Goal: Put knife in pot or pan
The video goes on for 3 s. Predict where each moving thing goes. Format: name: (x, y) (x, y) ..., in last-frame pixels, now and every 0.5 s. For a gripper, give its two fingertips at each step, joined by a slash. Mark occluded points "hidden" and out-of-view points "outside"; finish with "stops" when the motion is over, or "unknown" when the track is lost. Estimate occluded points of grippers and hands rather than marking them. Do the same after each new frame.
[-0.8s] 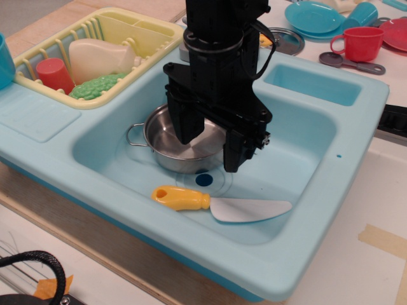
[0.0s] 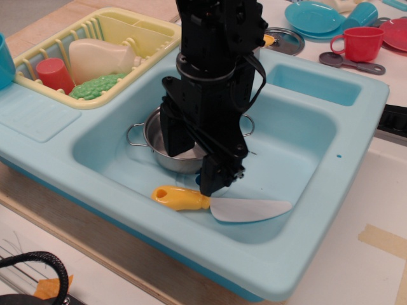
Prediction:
toy knife with yellow handle: (221, 205) (221, 205) (221, 205) (222, 207) (222, 206) (220, 188) (222, 154)
black robot gripper: (176, 154)/(208, 193) (177, 169)/(206, 206) (178, 184)/(205, 218) (177, 192)/(204, 224) (179, 198)/(203, 223) (185, 194)/(200, 207) (191, 159)/(205, 172)

